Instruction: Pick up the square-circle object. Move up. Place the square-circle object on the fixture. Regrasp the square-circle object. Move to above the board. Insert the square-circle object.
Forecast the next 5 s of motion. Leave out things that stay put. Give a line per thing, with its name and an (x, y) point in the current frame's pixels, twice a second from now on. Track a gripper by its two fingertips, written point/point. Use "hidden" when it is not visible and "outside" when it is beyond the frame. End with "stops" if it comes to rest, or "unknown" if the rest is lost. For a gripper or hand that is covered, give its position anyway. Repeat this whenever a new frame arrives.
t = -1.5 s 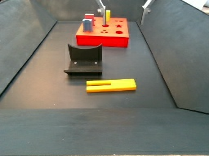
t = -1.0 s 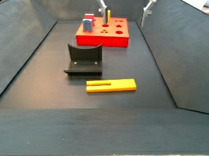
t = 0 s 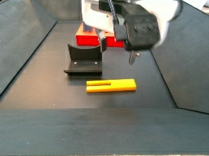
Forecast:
yellow two-pronged square-circle peg: (111, 86) (111, 86) (111, 86) (111, 86) (111, 86) (111, 85) (112, 85) (112, 81) (112, 76) (111, 71) (111, 63)
gripper: (105, 52)/(130, 62) (110, 60)/(130, 74) (118, 69)/(137, 85) (126, 72)/(139, 90) (118, 74)/(126, 93) (120, 77)/(127, 96) (122, 81)/(126, 89) (121, 80)/(124, 88) (122, 76)/(125, 85) (124, 68)/(127, 77) (124, 60)/(127, 69)

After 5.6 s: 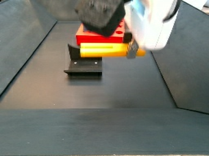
yellow two-pronged square-circle peg: (112, 50) (113, 33) (100, 32) (86, 30) (78, 27) (80, 22) (83, 19) (86, 19) (87, 24) (87, 34) (86, 39)
gripper: (126, 47)/(130, 55) (128, 32)/(132, 40) (106, 27)/(112, 32) (90, 24)/(98, 29) (77, 24)/(87, 28) (77, 12)/(88, 15) (79, 10)/(90, 12) (80, 9)/(91, 9) (80, 8)/(92, 8) (81, 20)/(93, 19) (82, 36)/(92, 37)

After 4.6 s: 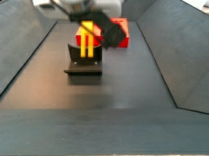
yellow two-pronged square-circle peg: (87, 36) (86, 40) (85, 45) (85, 50) stops
gripper: (81, 23)/(92, 23) (77, 38)/(96, 38) (73, 26)/(97, 27) (71, 7)/(97, 8) (86, 8)/(112, 9) (102, 9)/(128, 10) (107, 27)/(129, 30) (109, 30)/(127, 36) (110, 31)/(124, 37) (112, 33)/(119, 36) (114, 35)/(117, 35)

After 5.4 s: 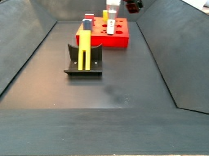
yellow two-pronged square-circle peg: (85, 50) (85, 50) (85, 50) (85, 50) (83, 47) (88, 33) (99, 11) (107, 1) (119, 0) hidden hidden
gripper: (110, 35)/(110, 34) (101, 35)/(100, 34) (93, 36)/(91, 34) (88, 36)/(84, 34) (84, 36)/(81, 35) (88, 21)/(86, 19) outside outside outside outside outside

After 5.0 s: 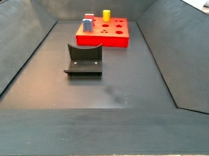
yellow two-pronged square-circle peg: hidden hidden hidden (116, 0) (114, 1) (114, 1) (115, 2) (117, 3) (118, 5) (119, 5) (120, 6)

